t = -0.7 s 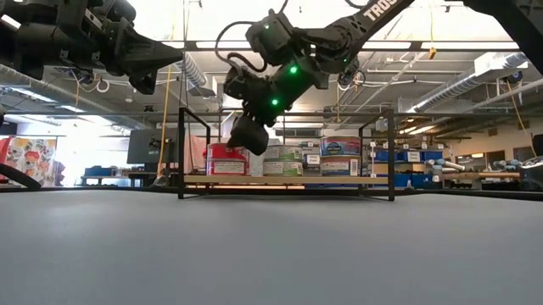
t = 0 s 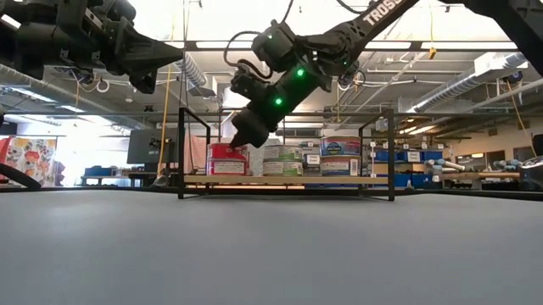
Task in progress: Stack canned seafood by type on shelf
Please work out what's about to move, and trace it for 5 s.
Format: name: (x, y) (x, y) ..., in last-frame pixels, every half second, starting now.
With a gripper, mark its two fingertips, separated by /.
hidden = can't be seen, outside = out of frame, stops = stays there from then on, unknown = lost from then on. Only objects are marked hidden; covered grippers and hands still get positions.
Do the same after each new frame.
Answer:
robot's left gripper: (182, 52)/(181, 52) (182, 52)/(181, 52) (181, 53)/(181, 53) (182, 53)/(181, 53) (182, 52)/(182, 52) (182, 51)/(182, 51) (166, 62)/(166, 62) (148, 75)/(148, 75) (150, 92)/(149, 92) (149, 91)/(149, 91) (151, 99)/(150, 99)
robot's right gripper: (234, 144)/(235, 144) (235, 149)/(235, 149) (223, 135)/(223, 135) (251, 106)/(251, 106) (325, 90)/(325, 90) (386, 92)/(386, 92) (403, 89)/(403, 89) (409, 93)/(409, 93) (409, 99)/(409, 99) (410, 90)/(410, 90) (413, 99)/(412, 99)

